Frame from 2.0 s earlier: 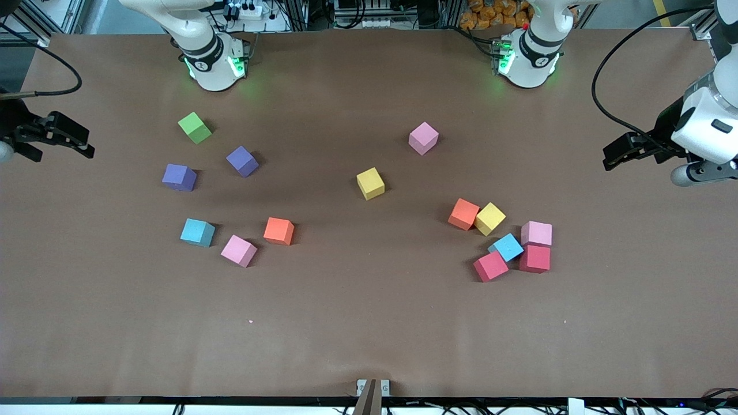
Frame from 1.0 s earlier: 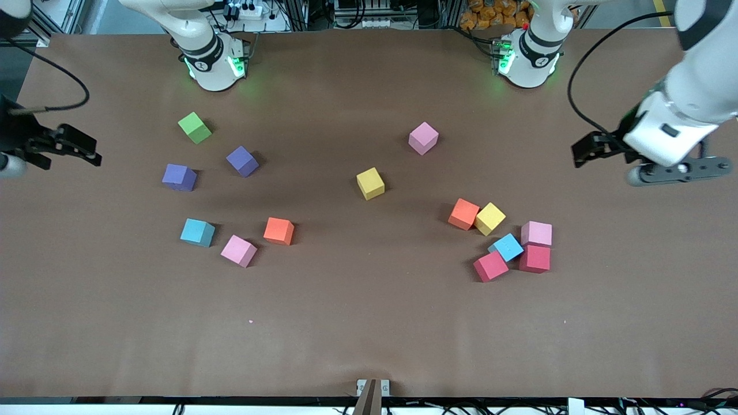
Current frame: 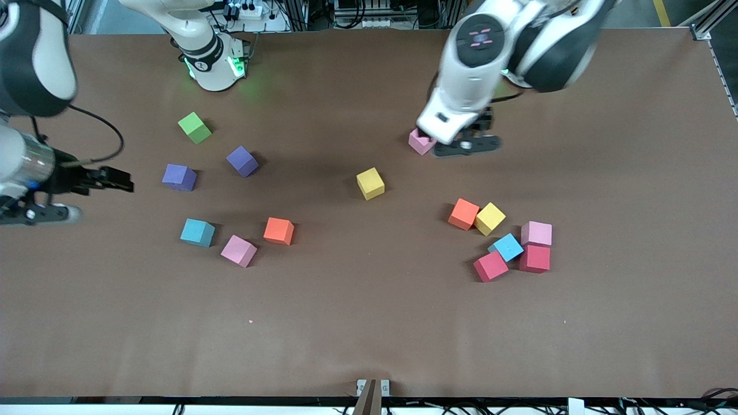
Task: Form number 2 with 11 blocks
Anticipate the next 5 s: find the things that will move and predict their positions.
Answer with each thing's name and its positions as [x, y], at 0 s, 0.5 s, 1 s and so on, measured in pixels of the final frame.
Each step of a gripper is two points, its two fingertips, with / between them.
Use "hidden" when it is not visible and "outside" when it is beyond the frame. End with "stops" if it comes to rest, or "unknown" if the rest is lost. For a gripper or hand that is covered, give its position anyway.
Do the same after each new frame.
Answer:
pink block: [423, 138] [423, 138] [423, 138] [423, 138] [423, 138] [423, 139] [423, 140] [421, 141] [418, 140] [388, 127] [381, 128]
robot's left gripper: [429, 139]/[468, 134] [388, 129]/[420, 123] [394, 132]/[425, 125] [411, 138]/[438, 125] [416, 144]/[439, 128] [415, 143]/[438, 127] [412, 144]/[434, 128] [412, 143]/[433, 126] [410, 139]/[425, 129] [380, 123]/[397, 119] [362, 119]/[379, 118]
robot's right gripper: [93, 192]/[134, 189] [175, 216]/[211, 217] [246, 217]/[278, 218] [274, 217]/[304, 216] [266, 219]/[297, 218] [249, 223]/[281, 222] [244, 227]/[275, 226] [259, 226]/[289, 226] [267, 225]/[296, 229] [258, 229]/[286, 235] [257, 230]/[285, 237]

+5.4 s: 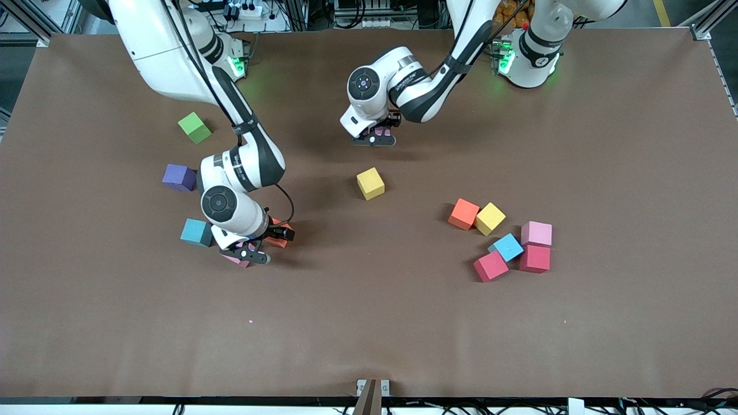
orange block: [278, 232] [278, 232] [279, 227] [287, 201] [296, 175] hidden [321, 129] [329, 125] [335, 126] [344, 126] [349, 125]
yellow block: [370, 183] [370, 183] [370, 183] [370, 183] [370, 183] [370, 183] [370, 183] [370, 184] [371, 186] [371, 188] [384, 194]
robot's left gripper: [369, 126]/[387, 126] [366, 124]/[383, 123] [364, 122]/[381, 121] [350, 121]/[379, 119] [358, 142]/[388, 137] [362, 168]/[390, 158] [363, 182]/[390, 170] [361, 186]/[386, 172] [360, 189]/[384, 174] [362, 191]/[377, 182] [374, 196]/[389, 186]
robot's right gripper: [258, 231]/[286, 237] [261, 231]/[286, 237] [268, 229]/[286, 232] [272, 214]/[291, 215] [276, 188]/[294, 183] [312, 151]/[326, 139] [313, 139]/[321, 124] [332, 136]/[333, 120] [335, 141]/[333, 125] [346, 134]/[344, 119] [353, 134]/[351, 118]

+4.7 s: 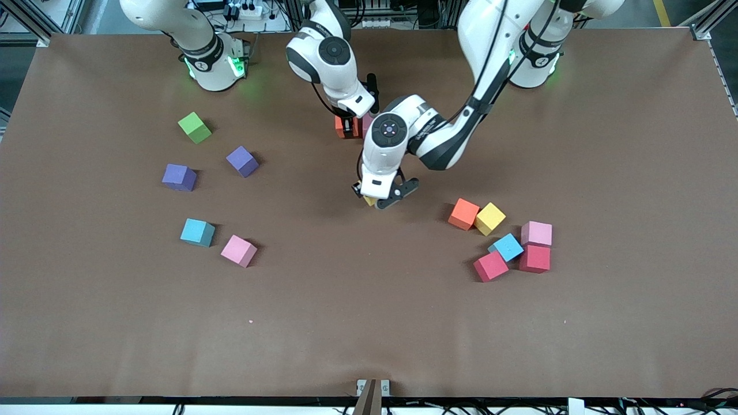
yellow block: [371, 190] [392, 196] [411, 196] [430, 195] [440, 187] [428, 168] [412, 155] [401, 145] [398, 138] [397, 134] [396, 132]
robot's left gripper: [365, 194]/[379, 185] [386, 199]/[400, 188] [416, 209]/[429, 196] [430, 202]/[442, 189] [437, 194]/[448, 180] [426, 176]/[435, 161] [406, 159]/[410, 143] [400, 155]/[400, 139] [397, 146]/[396, 131] [396, 142]/[395, 126] [395, 140]/[394, 125]
robot's right gripper: [349, 134]/[348, 118] [353, 134]/[352, 119] [353, 135]/[351, 119] [353, 137]/[351, 118] [354, 137]/[353, 112] [342, 132]/[343, 105] [298, 174]/[310, 146] [242, 223]/[263, 198] [216, 266]/[239, 242] [218, 270]/[241, 246] [222, 269]/[244, 245]

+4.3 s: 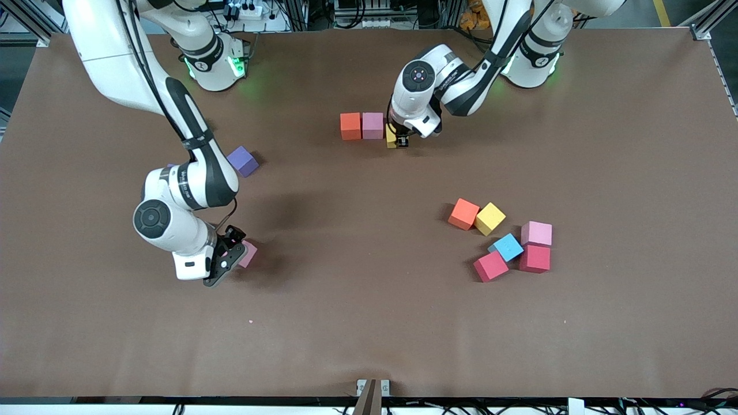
pink block: [239, 250] [239, 250] [239, 250] [239, 250] [238, 250] [237, 249] [238, 248] [239, 246] [264, 237] [322, 208] [372, 174]
robot's left gripper: [397, 143]/[396, 128] [395, 141]/[394, 126] [394, 139]/[394, 124] [394, 136]/[393, 121] [394, 136]/[393, 120] [389, 136]/[390, 111] [394, 134]/[404, 110] [433, 167]/[449, 143] [475, 200]/[487, 173] [487, 223]/[500, 195] [522, 235]/[543, 214]
robot's right gripper: [218, 270]/[240, 246] [220, 269]/[243, 245] [224, 268]/[246, 244] [229, 266]/[250, 242] [227, 266]/[248, 241] [228, 265]/[248, 240] [231, 264]/[251, 240] [237, 260]/[250, 244] [260, 249]/[274, 234] [310, 219]/[326, 206] [361, 178]/[379, 170]

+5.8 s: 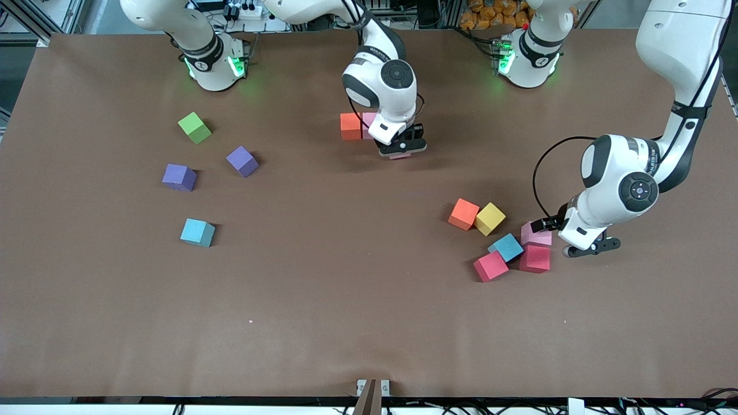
pink block: [536, 235] [536, 235] [536, 235] [537, 236] [537, 236] [536, 237] [539, 233] [518, 215] [459, 194] [430, 181] [417, 175]
robot's left gripper: [537, 230]/[567, 223] [535, 230]/[566, 226] [530, 232]/[560, 228] [529, 235]/[559, 231] [526, 238]/[556, 235] [522, 239]/[551, 235] [534, 241]/[554, 238] [515, 217]/[537, 216] [445, 192]/[466, 189] [426, 185]/[446, 184] [410, 173]/[429, 173]
robot's right gripper: [389, 149]/[408, 146] [386, 149]/[405, 146] [387, 147]/[404, 145] [382, 146]/[410, 143] [368, 160]/[399, 159] [294, 205]/[326, 206] [238, 221]/[270, 226] [193, 232]/[224, 234] [180, 231]/[211, 231] stops

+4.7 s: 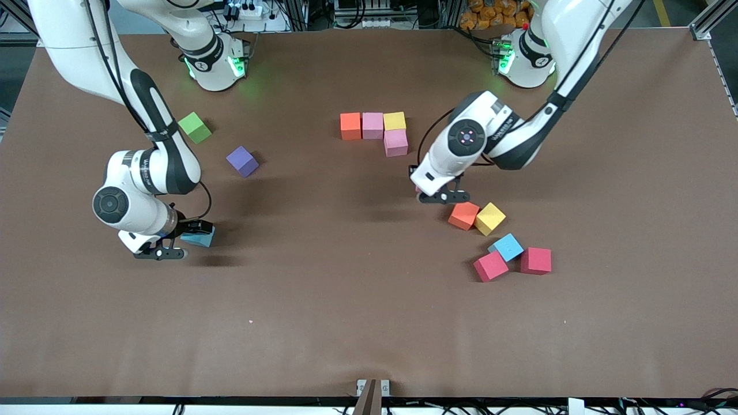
pink block: [423, 178] [414, 173] [408, 170] hidden hidden [398, 163] stops
light blue block: [197, 233] [197, 233] [197, 233] [200, 233] [204, 234] [205, 234] [205, 234] [224, 231] [259, 218] [300, 198] [342, 178]
robot's left gripper: [419, 180]/[438, 179] [406, 173]/[425, 172] [404, 174]/[423, 173] [392, 168]/[410, 165] [389, 166]/[407, 163] [387, 164]/[405, 161] [387, 164]/[405, 161] [382, 170]/[411, 164] [388, 184]/[419, 176] [444, 217]/[471, 200] [460, 224]/[478, 201]
robot's right gripper: [177, 231]/[207, 231] [182, 231]/[211, 233] [189, 234]/[207, 235] [194, 235]/[210, 234] [196, 235]/[213, 235] [198, 235]/[214, 234] [198, 235]/[214, 234] [208, 234]/[224, 231] [263, 224]/[277, 214] [316, 197]/[325, 183] [351, 184]/[353, 169]

